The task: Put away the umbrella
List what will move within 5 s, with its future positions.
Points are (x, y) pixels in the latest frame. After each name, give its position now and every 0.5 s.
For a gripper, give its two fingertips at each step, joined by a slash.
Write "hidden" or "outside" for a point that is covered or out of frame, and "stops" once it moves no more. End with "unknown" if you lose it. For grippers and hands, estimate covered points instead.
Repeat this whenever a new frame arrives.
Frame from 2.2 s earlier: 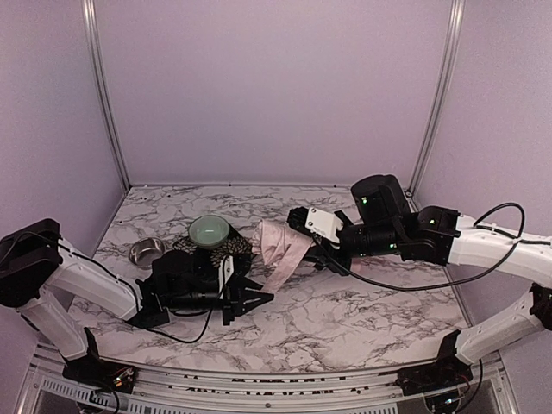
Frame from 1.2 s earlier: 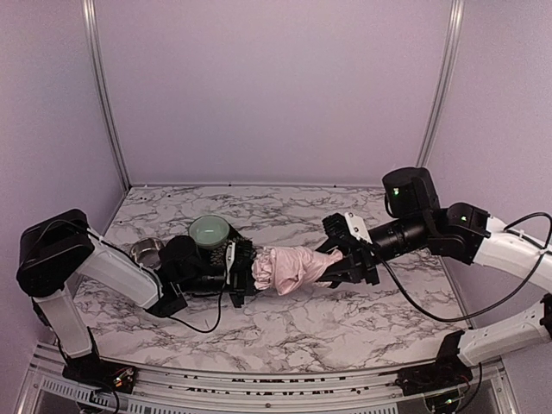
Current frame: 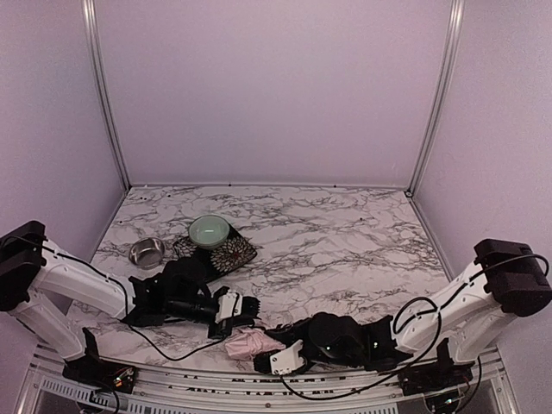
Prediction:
pink folding umbrella: (272, 341) (275, 345) (273, 346) (272, 347) (273, 346) (273, 340) (273, 335) (273, 334) (273, 332) (274, 329) (275, 325)
robot's left gripper: (260, 322)/(260, 322) (251, 328)/(251, 328) (252, 335)/(252, 335) (257, 339)/(257, 339) (257, 332)/(257, 332) (269, 319)/(269, 319) (265, 284)/(268, 295) (241, 233)/(250, 250) (233, 326)/(234, 353) (256, 319)/(257, 351) (251, 313)/(252, 340)

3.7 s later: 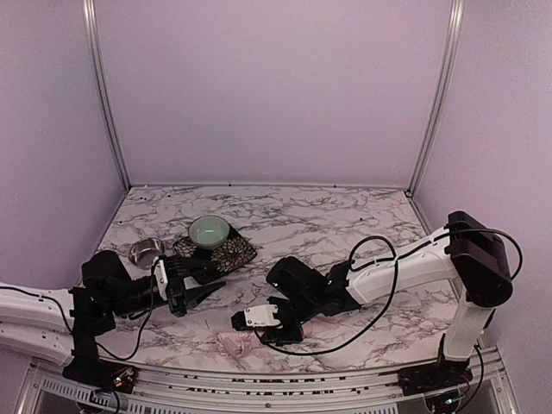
pink folding umbrella: (273, 334) (274, 330) (275, 327) (276, 323) (280, 322) (284, 321) (287, 321) (293, 322) (286, 338) (286, 351) (286, 355)
robot's left gripper: (220, 266)/(226, 284) (248, 324)/(248, 356) (250, 318)/(252, 348) (252, 315)/(252, 342) (252, 310)/(258, 337) (258, 313)/(264, 336) (264, 321)/(266, 331) (267, 323)/(268, 333) (270, 338)/(270, 348) (272, 352)/(270, 361) (272, 355)/(271, 363)
robot's right gripper: (264, 346)/(262, 335) (263, 344)/(261, 334) (262, 341)/(260, 332) (264, 337)/(262, 328) (264, 335)/(263, 326) (267, 334)/(266, 325) (272, 332)/(272, 323) (290, 344)/(290, 316) (291, 297)/(299, 277) (280, 326)/(287, 316) (284, 347)/(286, 342)

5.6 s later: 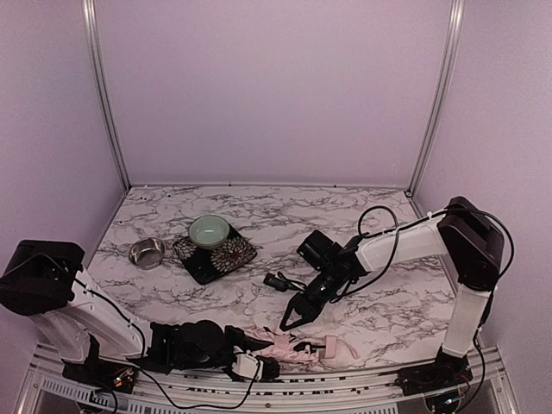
pink folding umbrella: (285, 346) (290, 342) (294, 338) (299, 335) (302, 336) (301, 329) (299, 323) (299, 323) (291, 321) (280, 320) (278, 321)
robot's left gripper: (270, 349)/(269, 357) (273, 342)/(272, 350) (276, 334)/(275, 341) (282, 335)/(282, 340) (285, 336)/(285, 341) (286, 331)/(286, 336) (284, 326)/(285, 331) (284, 327)/(285, 332) (275, 316)/(277, 334) (247, 305)/(250, 343) (208, 277)/(225, 314)
robot's right gripper: (283, 326)/(283, 326) (284, 308)/(284, 308) (288, 310)/(288, 309) (291, 324)/(291, 324) (290, 331)/(290, 330) (286, 341)/(286, 339) (294, 309)/(295, 306) (287, 321)/(287, 320) (294, 309)/(296, 300) (284, 319)/(284, 283) (274, 338)/(263, 306)

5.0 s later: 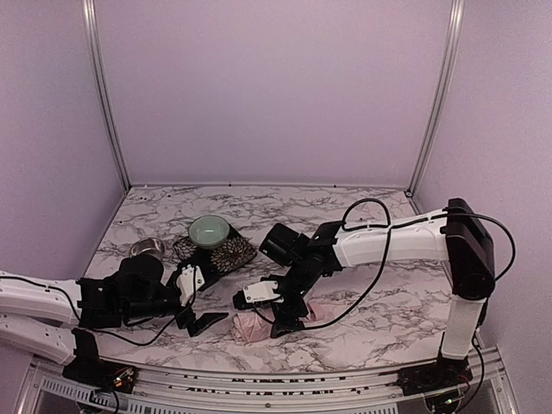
pink folding umbrella: (278, 321) (276, 314) (270, 296) (260, 249) (253, 239) (256, 240) (270, 244) (284, 277) (294, 282) (303, 295) (298, 298)
robot's left gripper: (210, 277)/(226, 314) (203, 276)/(221, 312) (193, 267)/(216, 300) (208, 240)/(229, 275) (251, 219)/(259, 244) (255, 225)/(260, 237) (276, 201)/(282, 210) (284, 264)/(289, 271) (304, 257)/(310, 260) (308, 279)/(316, 279) (285, 279)/(309, 279)
robot's right gripper: (273, 337)/(263, 305) (272, 335)/(266, 318) (266, 321)/(264, 311) (258, 253)/(260, 241) (246, 261)/(247, 248) (257, 266)/(264, 221) (301, 244)/(318, 200) (299, 259)/(315, 216) (301, 250)/(320, 211) (300, 240)/(325, 207) (302, 242)/(326, 209)

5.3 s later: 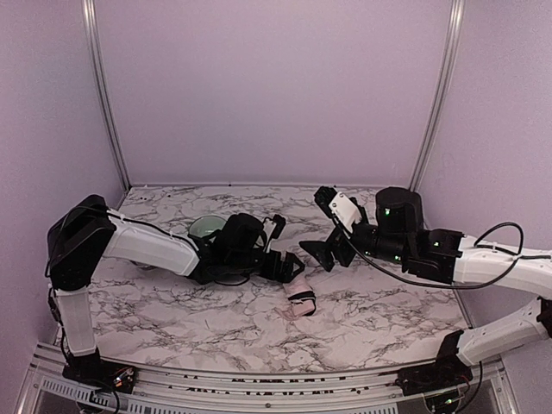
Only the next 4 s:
pink folding umbrella: (297, 292) (281, 290) (280, 292) (271, 294) (269, 295) (269, 296) (273, 296) (277, 297) (282, 298)
green bowl: (209, 231) (209, 231) (209, 231) (209, 231) (209, 231) (209, 232) (209, 235) (209, 242) (209, 249)
black floral square plate: (215, 254) (215, 254) (215, 254) (215, 254) (215, 254) (215, 254) (216, 256) (219, 261) (221, 266)
robot's left gripper: (275, 260)/(302, 267) (261, 240)/(289, 255) (247, 260)/(271, 276) (237, 267)/(259, 281) (249, 269)/(268, 278) (228, 267)/(252, 280) (237, 282)/(257, 297) (238, 289)/(259, 307) (207, 265)/(233, 283)
robot's right gripper: (301, 243)/(326, 210) (303, 253)/(323, 230) (291, 289)/(303, 276) (276, 313)/(281, 306) (269, 320)/(275, 308) (304, 262)/(316, 249) (332, 254)/(347, 245) (335, 254)/(350, 245) (369, 246)/(387, 242)

